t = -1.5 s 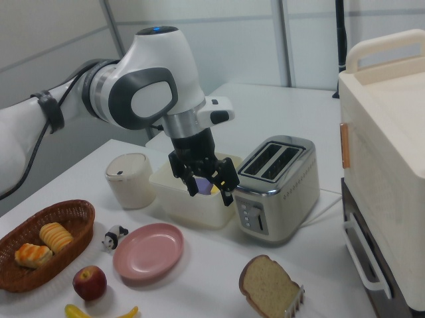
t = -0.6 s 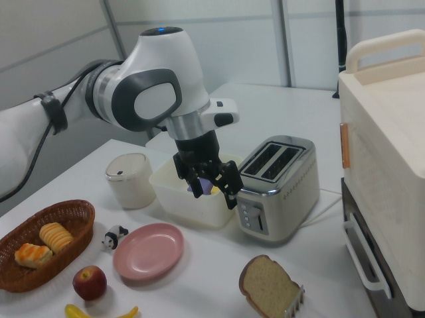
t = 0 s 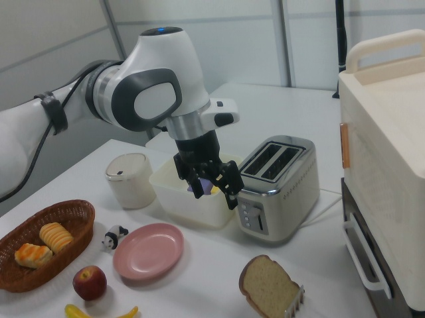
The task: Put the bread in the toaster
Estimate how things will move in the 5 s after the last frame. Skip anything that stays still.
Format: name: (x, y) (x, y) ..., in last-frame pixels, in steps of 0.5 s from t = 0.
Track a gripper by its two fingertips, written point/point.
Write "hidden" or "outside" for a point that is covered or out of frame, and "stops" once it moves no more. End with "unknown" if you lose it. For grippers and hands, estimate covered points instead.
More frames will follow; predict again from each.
slice of bread: (270, 289) (270, 289) (270, 289) (270, 289) (270, 289) (270, 289) (270, 289) (271, 284) (272, 279) (273, 274) (280, 243)
gripper: (234, 206)/(202, 196) (235, 207)/(204, 198) (247, 225)/(216, 214) (257, 250)/(226, 239) (260, 262)/(230, 251) (258, 269)/(234, 261) (254, 272)/(241, 268) (251, 271)/(244, 269) (253, 265)/(247, 263) (255, 251)/(249, 249) (256, 226)/(253, 225)

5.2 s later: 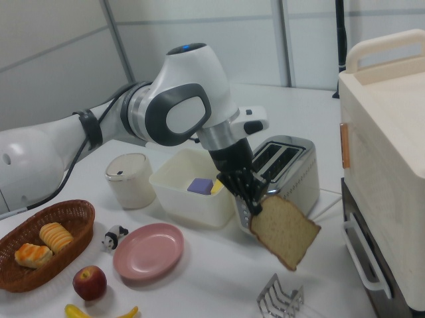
slice of bread: (284, 231) (287, 192) (291, 154) (281, 140) (269, 131) (269, 140) (269, 148) (267, 150) (265, 152) (263, 153) (260, 154)
gripper: (258, 211)/(257, 211) (262, 179)/(261, 178) (266, 140)/(265, 139) (254, 120)/(252, 119) (244, 123)/(243, 122) (246, 140)/(244, 139) (244, 147)/(243, 146) (246, 152)/(239, 149) (254, 156)/(237, 148) (254, 156)/(232, 146) (243, 155)/(216, 144)

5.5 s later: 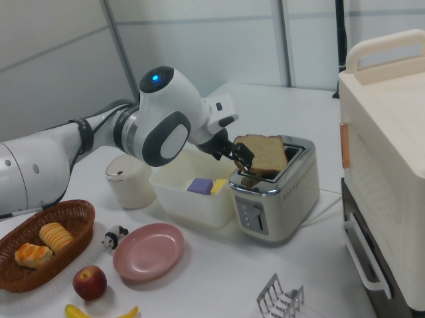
slice of bread: (261, 154) (260, 154) (265, 154) (269, 153) (271, 149) (272, 145) (273, 141) (273, 140) (276, 147) (278, 155) (280, 161)
gripper: (249, 166)/(221, 157) (252, 155)/(231, 150) (250, 155)/(235, 152) (255, 150)/(252, 149) (257, 140)/(255, 140) (256, 139)/(255, 139) (255, 131)/(254, 130) (252, 131)/(251, 131) (247, 144)/(246, 144) (253, 147)/(241, 141) (260, 147)/(234, 134)

